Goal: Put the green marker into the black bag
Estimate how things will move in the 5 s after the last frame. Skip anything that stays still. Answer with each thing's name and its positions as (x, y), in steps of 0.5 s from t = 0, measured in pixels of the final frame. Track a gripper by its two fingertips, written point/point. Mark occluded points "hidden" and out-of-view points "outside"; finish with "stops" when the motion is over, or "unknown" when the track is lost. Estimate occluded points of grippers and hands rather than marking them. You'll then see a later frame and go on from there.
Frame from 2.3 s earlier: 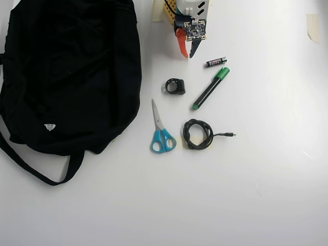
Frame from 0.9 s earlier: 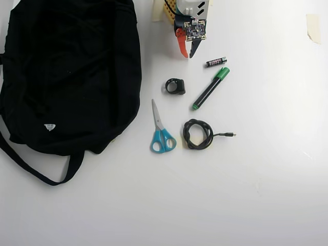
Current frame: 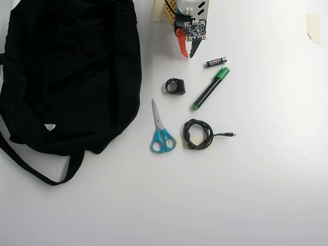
gripper: (190, 57)/(190, 57) (193, 73)/(193, 73) (199, 83)/(199, 83) (205, 102)/(205, 102) (211, 130)/(211, 130) (214, 147)/(214, 147) (214, 147)/(214, 147) (241, 146)/(241, 146) (217, 129)/(217, 129) (217, 101)/(217, 101) (212, 81)/(212, 81)

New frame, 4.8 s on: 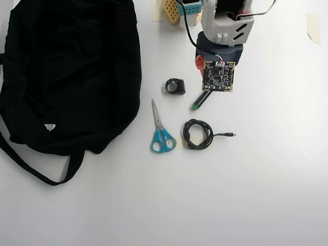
gripper: (214, 86)/(214, 86) (214, 80)/(214, 80) (214, 80)/(214, 80) (214, 80)/(214, 80) (215, 80)/(215, 80) (235, 75)/(235, 75) (226, 68)/(226, 68) (236, 75)/(236, 75) (231, 74)/(230, 74) (228, 81)/(224, 83) (226, 84)/(219, 88)

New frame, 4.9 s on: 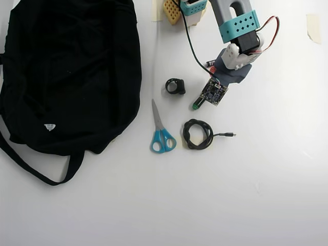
gripper: (227, 84)/(222, 87) (229, 88)/(220, 93) (230, 89)/(219, 95) (231, 89)/(218, 96) (231, 91)/(219, 99) (229, 91)/(217, 98) (228, 94)/(216, 101) (222, 96)/(210, 102) (221, 95)/(209, 101) (219, 94)/(207, 100) (215, 92)/(203, 97)

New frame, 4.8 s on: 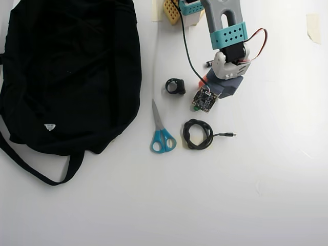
gripper: (215, 92)/(203, 97) (213, 91)/(203, 96) (213, 91)/(203, 95) (213, 92)/(205, 96) (213, 90)/(207, 92) (212, 88)/(208, 91) (212, 88)/(209, 90) (212, 88)/(209, 90) (212, 87)/(209, 89) (213, 86)/(210, 88) (217, 87)/(214, 89)

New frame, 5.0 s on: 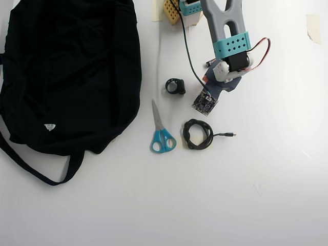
green and black marker: hidden hidden hidden hidden (208, 78) hidden (177, 67) (151, 61) (97, 33) (74, 34) (76, 51)
gripper: (217, 87)/(214, 89) (218, 88)/(215, 90) (219, 90)/(216, 92) (222, 90)/(219, 91) (218, 82)/(215, 85) (208, 83)/(205, 85) (196, 76)/(193, 78) (157, 69)/(153, 70) (101, 50)/(98, 48) (67, 38)/(60, 31) (123, 79)/(108, 76)

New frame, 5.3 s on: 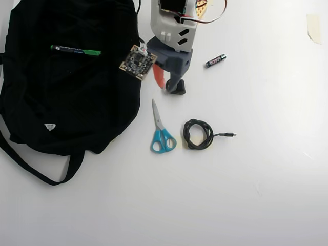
gripper: (171, 95)/(169, 95) (196, 90)/(196, 90) (196, 70)/(196, 70) (196, 50)/(196, 50) (199, 51)/(199, 51) (201, 50)/(201, 50) (200, 52)/(200, 52) (199, 54)/(199, 54) (196, 56)/(196, 56) stops

